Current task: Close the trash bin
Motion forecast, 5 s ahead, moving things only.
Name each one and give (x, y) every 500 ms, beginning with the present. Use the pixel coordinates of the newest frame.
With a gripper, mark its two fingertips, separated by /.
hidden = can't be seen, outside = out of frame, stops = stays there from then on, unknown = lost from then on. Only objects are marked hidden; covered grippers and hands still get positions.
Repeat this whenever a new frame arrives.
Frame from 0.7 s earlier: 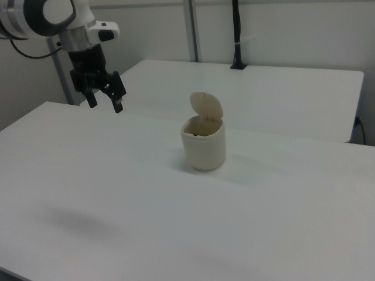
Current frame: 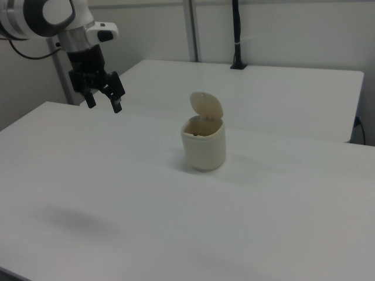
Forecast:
gripper: (119, 111)/(95, 107) (140, 104)/(119, 101) (174, 77)/(174, 77) (204, 77)/(204, 77) (213, 90)/(213, 89) (212, 99)/(212, 99) (203, 119)/(203, 119) (206, 131)/(206, 131) (203, 127)/(203, 127) (136, 101)/(133, 95) (107, 106)/(87, 98)

